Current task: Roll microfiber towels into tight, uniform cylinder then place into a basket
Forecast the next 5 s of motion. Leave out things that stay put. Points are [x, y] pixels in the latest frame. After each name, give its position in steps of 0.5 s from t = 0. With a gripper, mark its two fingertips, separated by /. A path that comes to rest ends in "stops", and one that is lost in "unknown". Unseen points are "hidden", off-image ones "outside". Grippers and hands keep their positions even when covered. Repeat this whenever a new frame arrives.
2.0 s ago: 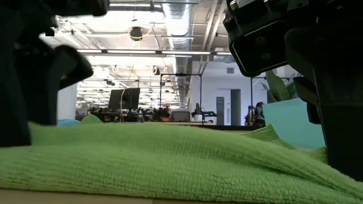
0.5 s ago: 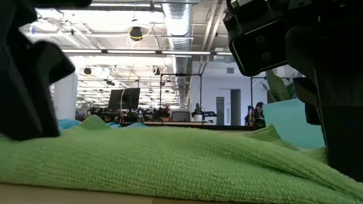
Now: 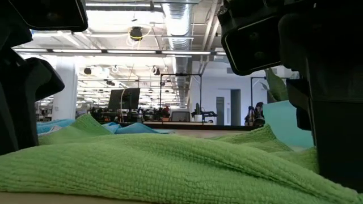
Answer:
green microfiber towel: [176, 165] [181, 162] [193, 153] [193, 153] [193, 153] [191, 156] [191, 155] [185, 155] [178, 156] [170, 156] [162, 156]
right gripper: [342, 190]/[330, 175] [346, 178]/[328, 162] [353, 120]/[326, 118] [361, 29]/[354, 27] [277, 82]/[288, 81] [264, 110]/[265, 119] [264, 27]/[243, 48] [264, 54]/[247, 68] [263, 116]/[257, 116] [262, 163]/[265, 154] [254, 157]/[262, 151]

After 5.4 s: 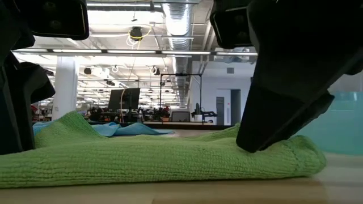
green microfiber towel: [156, 155] [156, 155] [152, 155] [149, 152] [149, 152] [153, 153] [153, 154] [152, 154] [151, 155] [155, 156] [157, 156]
left gripper: [12, 159]/[27, 155] [2, 162]/[26, 154] [0, 162]/[24, 148] [0, 20]/[57, 37] [75, 112]/[86, 110] [56, 145]/[74, 141] [46, 152]/[72, 143] [42, 154]/[73, 140] [37, 156]/[75, 138] [44, 175]/[75, 153] [32, 176]/[67, 154]
right gripper: [247, 151]/[259, 148] [247, 152]/[259, 148] [250, 154]/[261, 150] [250, 154]/[261, 150] [250, 154]/[261, 150] [248, 153]/[260, 149] [247, 153]/[259, 149] [246, 153]/[260, 149] [246, 152]/[260, 150] [250, 153]/[263, 150] [275, 139]/[281, 134]

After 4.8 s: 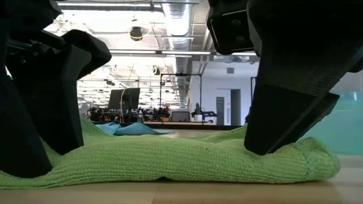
green microfiber towel: [159, 158] [155, 154] [155, 154] [155, 154] [150, 154] [147, 153] [145, 151] [144, 149] [144, 149] [149, 155] [167, 142]
left gripper: [37, 176]/[71, 154] [25, 176]/[61, 153] [25, 176]/[61, 153] [25, 176]/[61, 153] [25, 176]/[62, 153] [20, 169]/[57, 148] [12, 159]/[49, 140] [3, 149]/[40, 131] [0, 151]/[46, 133] [0, 164]/[28, 142] [0, 143]/[7, 126]
right gripper: [256, 154]/[268, 151] [303, 118]/[301, 108] outside [347, 93]/[263, 76] [315, 150]/[255, 119] [287, 181]/[248, 145] [274, 178]/[245, 146] [261, 174]/[243, 147] [256, 174]/[242, 147] [269, 179]/[253, 146] [316, 143]/[290, 121]

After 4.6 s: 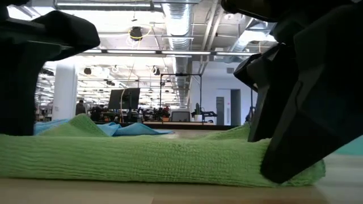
green microfiber towel: [150, 156] [172, 138] [175, 118] [181, 113] [182, 108] [186, 125] [189, 141] [185, 150] [179, 157] [173, 164] [175, 161]
left gripper: [0, 167]/[20, 144] [0, 136]/[3, 121] [0, 107]/[0, 98] [0, 113]/[0, 105] outside outside [0, 159]/[3, 133] [0, 161]/[8, 136] [0, 164]/[14, 140] [0, 167]/[20, 144] [1, 157]/[20, 139]
right gripper: [273, 181]/[256, 146] [327, 133]/[298, 114] [288, 99]/[269, 93] [357, 74]/[312, 79] outside outside [362, 130]/[362, 122] [362, 141]/[362, 130] [362, 154]/[361, 140] [362, 167]/[360, 150] [362, 167]/[361, 150]

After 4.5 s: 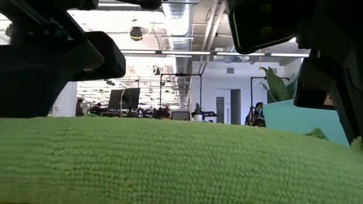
green microfiber towel: [173, 164] [175, 161] [177, 159] [179, 156] [205, 158] [213, 159] [210, 158] [207, 157] [207, 155] stops
left gripper: [0, 167]/[20, 144] [1, 157]/[20, 139] [2, 146]/[20, 134] [3, 136]/[20, 129] [41, 164]/[69, 150] [65, 163]/[94, 150] [79, 145]/[104, 137] [90, 133]/[111, 127] [83, 145]/[105, 134] [77, 157]/[99, 142] [73, 166]/[94, 147]
right gripper: [362, 167]/[360, 150] [362, 167]/[361, 150] [362, 167]/[361, 150] [362, 167]/[362, 150] [362, 168]/[361, 152] [362, 168]/[361, 153] [362, 168]/[362, 152] [362, 163]/[362, 149] [362, 143]/[361, 132] [362, 124]/[360, 115] [362, 108]/[358, 102]

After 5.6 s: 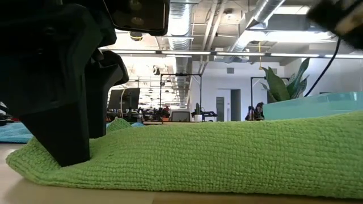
green microfiber towel: [207, 156] [199, 157] [194, 156] [189, 155] [187, 154] [181, 152] [181, 152] [181, 151] [182, 150] [186, 152] [199, 156]
left gripper: [75, 165]/[95, 147] [80, 164]/[95, 146] [83, 164]/[95, 146] [84, 165]/[95, 147] [88, 147]/[98, 136] [106, 48]/[123, 55] [152, 92]/[156, 88] [162, 144]/[155, 130] [158, 168]/[146, 144] [152, 169]/[145, 145] [142, 179]/[145, 149]
right gripper: outside [357, 154]/[362, 143] [346, 158]/[344, 146] [326, 160]/[321, 148] [328, 162]/[322, 148] [327, 162]/[321, 148] [321, 162]/[317, 148] [334, 164]/[324, 155] [352, 147]/[334, 145] [362, 20]/[340, 27] outside

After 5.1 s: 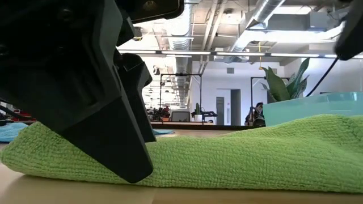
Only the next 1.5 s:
green microfiber towel: [199, 156] [194, 157] [190, 158] [187, 158]
left gripper: [139, 181]/[145, 149] [111, 165]/[131, 139] [82, 149]/[116, 129] [65, 139]/[108, 123]
right gripper: [362, 74]/[346, 57] [362, 117]/[344, 92] [362, 161]/[342, 127] [362, 187]/[341, 148]

